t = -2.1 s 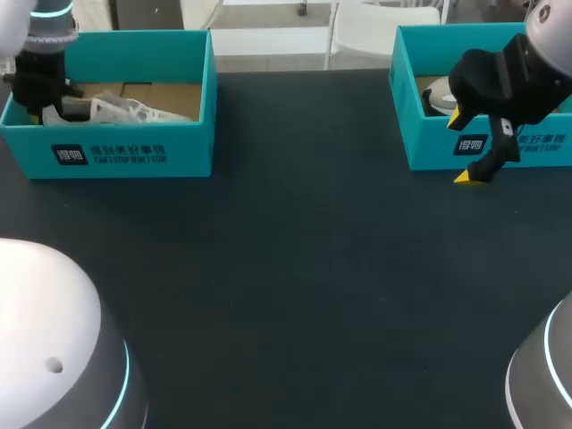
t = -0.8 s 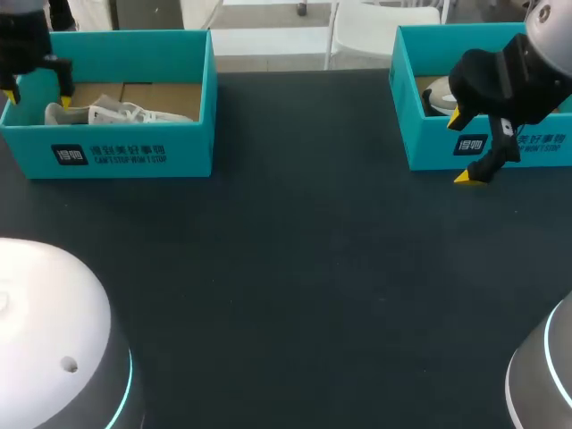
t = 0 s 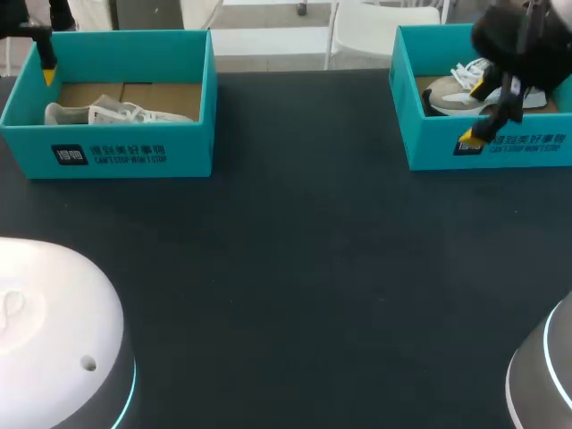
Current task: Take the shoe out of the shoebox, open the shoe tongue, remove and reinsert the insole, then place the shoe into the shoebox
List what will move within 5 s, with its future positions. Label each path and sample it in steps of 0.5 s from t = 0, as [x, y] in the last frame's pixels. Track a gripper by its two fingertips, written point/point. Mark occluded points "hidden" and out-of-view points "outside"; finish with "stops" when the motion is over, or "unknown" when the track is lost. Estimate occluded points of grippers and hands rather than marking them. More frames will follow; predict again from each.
robot's right gripper: [465, 147]/[474, 106] [482, 98]/[512, 75] [478, 84]/[522, 70] [515, 54]/[566, 48] [525, 45]/outside [523, 45]/[570, 42] [526, 48]/outside [528, 45]/[570, 42] [528, 55]/[563, 54] [533, 60]/[555, 60] [540, 61]/[560, 59]

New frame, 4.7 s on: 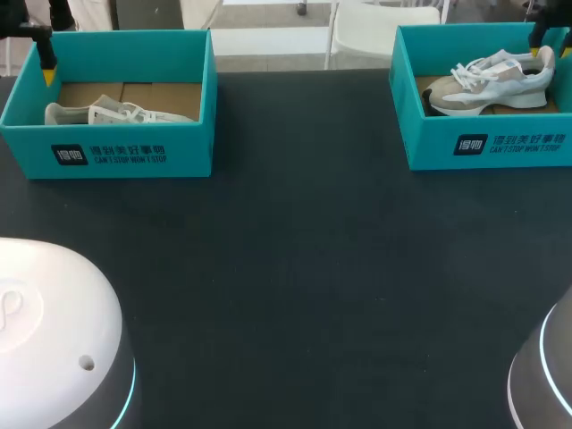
beige and white sneaker: [491, 84] [491, 84] [491, 84] [492, 77] [500, 39] [492, 27] [493, 24] [485, 33] [431, 43] [379, 66] [349, 94]
robot's right gripper: [534, 60]/[556, 60] [542, 63]/[561, 61] [535, 74]/[553, 71] [546, 68]/[551, 67] [560, 32]/[565, 31] [563, 8]/[569, 6] outside outside [513, 21]/[520, 19] [468, 60]/[475, 59] [457, 70]/[464, 69]

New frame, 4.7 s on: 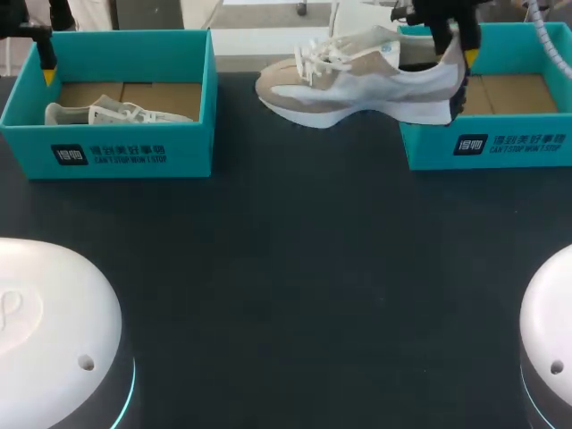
beige and white sneaker: [365, 80] [338, 103] [311, 127] [288, 156] [281, 203] [274, 250] [271, 278] [275, 279] stops
robot's right gripper: [458, 71]/[465, 70] [457, 70]/[464, 69] [430, 108]/[436, 107] [378, 151]/[385, 150] [356, 223]/[362, 221] [344, 266]/[350, 265] [350, 254]/[355, 252] [355, 265]/[360, 264] [333, 258]/[368, 250] [309, 214]/[364, 211] [317, 197]/[375, 194]

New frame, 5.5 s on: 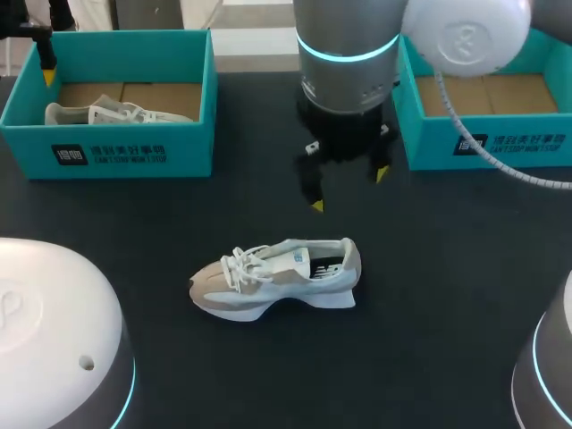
robot's right gripper: [322, 211]/[371, 185] [330, 217]/[371, 191] [353, 231]/[376, 199] [363, 232]/[372, 202] [368, 240]/[376, 203] [371, 254]/[377, 211] [381, 257]/[386, 215] [400, 277]/[401, 236] [398, 295]/[400, 254] stops

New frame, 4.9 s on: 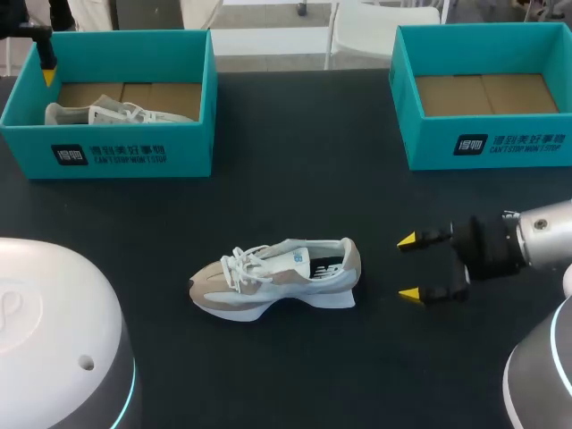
robot's left gripper: [47, 87]/outside [47, 87]/outside [47, 87]/outside [47, 87]/outside [47, 87]/outside [47, 87]/outside [67, 86]/[16, 93] [69, 92]/[24, 112] [104, 108]/[78, 137] [140, 129]/[140, 160] [133, 136]/[157, 156]
robot's right gripper: [401, 297]/[400, 255] [379, 293]/[381, 253] [354, 291]/[356, 251] [331, 298]/[333, 258] [321, 301]/[323, 265] stops

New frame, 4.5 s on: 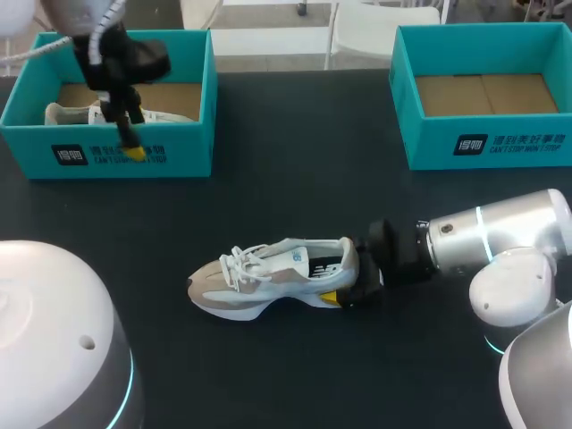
robot's left gripper: [140, 129]/[140, 160] [133, 136]/[157, 156] [158, 168]/[198, 183] [196, 217]/[249, 220] [232, 236]/[284, 240] [242, 238]/[294, 243] [263, 251]/[313, 254] [268, 262]/[316, 265] [255, 265]/[302, 267] [259, 260]/[272, 261] [240, 249]/[243, 249]

